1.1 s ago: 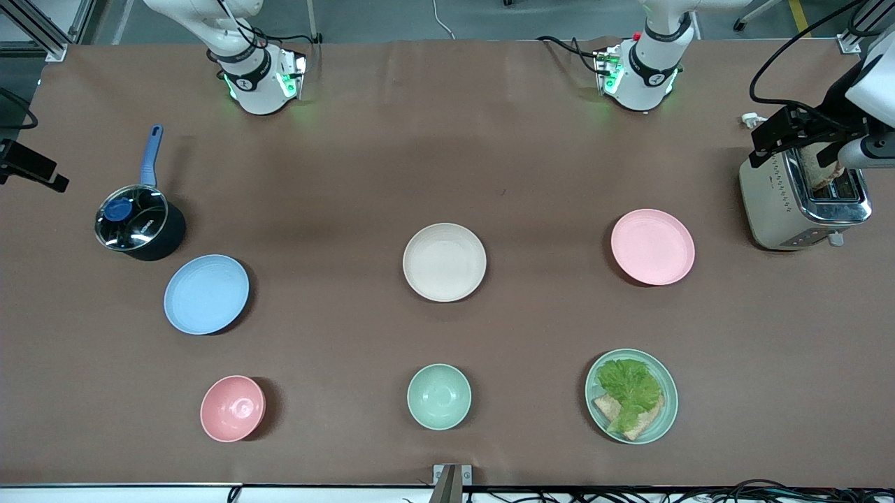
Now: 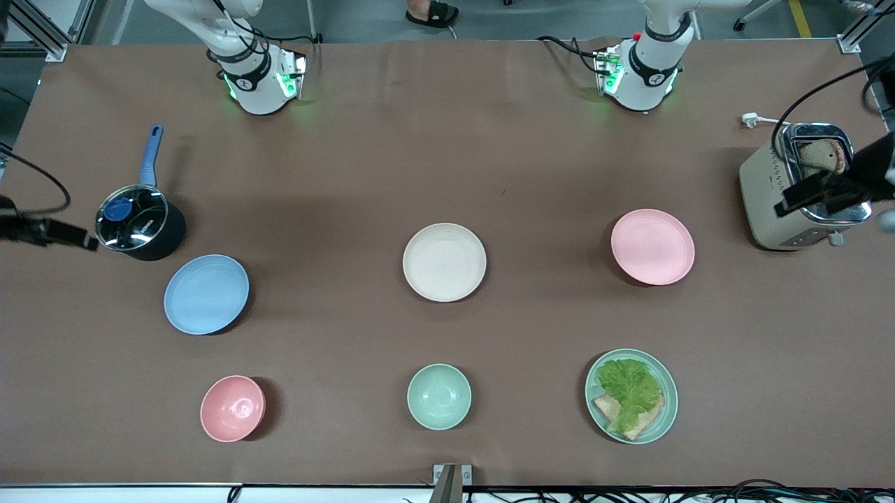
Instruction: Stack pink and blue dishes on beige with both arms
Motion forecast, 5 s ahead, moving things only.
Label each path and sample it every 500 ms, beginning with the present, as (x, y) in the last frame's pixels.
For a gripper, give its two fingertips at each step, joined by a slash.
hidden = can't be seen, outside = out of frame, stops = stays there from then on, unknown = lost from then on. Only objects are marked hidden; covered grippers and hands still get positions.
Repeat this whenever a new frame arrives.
pink plate: (653, 247) (653, 247) (653, 247) (655, 247) (655, 249) (651, 251) (613, 250) (498, 248) (460, 260) (446, 262) (445, 261)
blue plate: (207, 293) (207, 293) (207, 293) (207, 293) (198, 290) (186, 284) (175, 255) (235, 223) (297, 230) (336, 229) (380, 236)
robot's left gripper: (777, 214)/(824, 212) (724, 238)/(756, 243) (697, 246)/(722, 251) (690, 243)/(705, 247) (684, 251)/(692, 253) (690, 258)/(692, 259) (652, 257)/(654, 257) (533, 247)/(535, 247) (495, 257)/(497, 257) (472, 252)/(481, 251) (500, 254)/(538, 252)
robot's right gripper: (51, 242)/(96, 246) (107, 294)/(141, 289) (151, 300)/(176, 295) (167, 295)/(181, 292) (174, 293)/(176, 293) (144, 283)/(145, 283) (124, 247)/(126, 247) (190, 213)/(192, 214) (257, 224)/(259, 224) (289, 219)/(291, 219) (337, 228)/(339, 228)

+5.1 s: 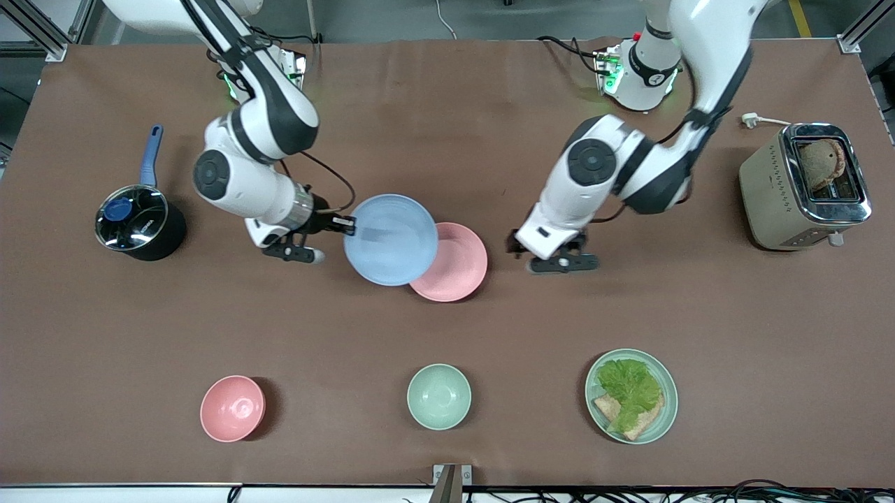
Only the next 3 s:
blue plate: (390, 239) (441, 243) (442, 252) (441, 257) stops
robot's left gripper: (522, 255)/(562, 253) (638, 260)/(688, 260) (719, 213)/(778, 216) (788, 159)/(855, 160) (803, 158)/(871, 160) (801, 156)/(865, 156) (793, 158)/(855, 158)
robot's right gripper: (352, 231)/(354, 231) (403, 233)/(404, 234) (406, 241)/(408, 241) (399, 245)/(409, 247) (327, 233)/(362, 238) (127, 211)/(173, 220) outside/(38, 178)

